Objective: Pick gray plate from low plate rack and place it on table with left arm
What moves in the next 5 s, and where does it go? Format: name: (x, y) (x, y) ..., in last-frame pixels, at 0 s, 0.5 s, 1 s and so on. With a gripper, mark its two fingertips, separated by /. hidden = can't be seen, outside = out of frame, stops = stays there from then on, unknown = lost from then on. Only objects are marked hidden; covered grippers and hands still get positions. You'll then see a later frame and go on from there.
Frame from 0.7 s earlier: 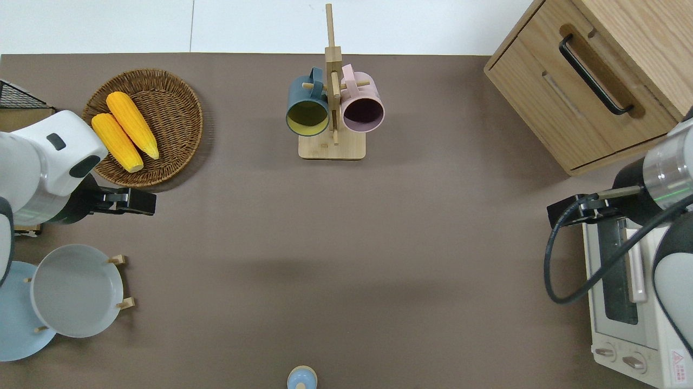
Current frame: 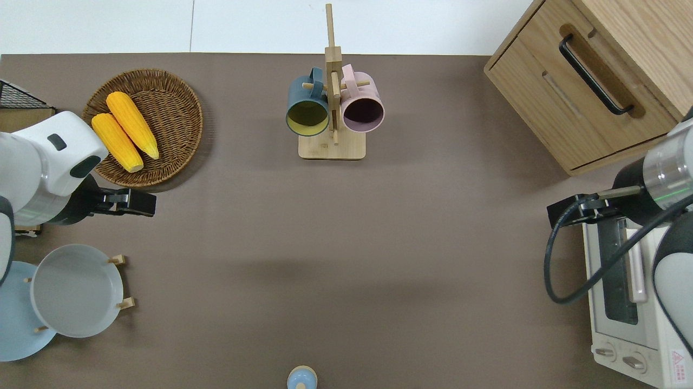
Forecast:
gray plate: (77, 291) (77, 291) (77, 291) (77, 291) (77, 291) (77, 291) (80, 290) (80, 290) (73, 288) (63, 285) (39, 289)
robot's left gripper: (150, 211)/(95, 211) (122, 219)/(63, 218) (70, 244)/(4, 244) (46, 268)/outside (56, 281)/outside (68, 289)/(18, 298) (72, 290)/(54, 295) (68, 292)/(59, 294) (65, 290)/(58, 291) (47, 288)/(41, 290) (20, 291)/(14, 293)

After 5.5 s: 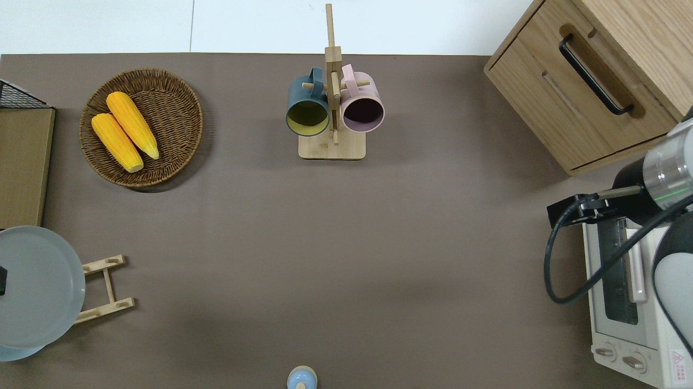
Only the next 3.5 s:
gray plate: (28, 287) (100, 270) (168, 254) (201, 250) (227, 249) stops
robot's left gripper: (6, 289)/outside (83, 273)/(76, 274) (150, 253)/(146, 254) (185, 249)/(181, 251) (215, 247)/(211, 249) (224, 247)/(217, 249) (229, 242)/(202, 252) (182, 232)/(142, 236)

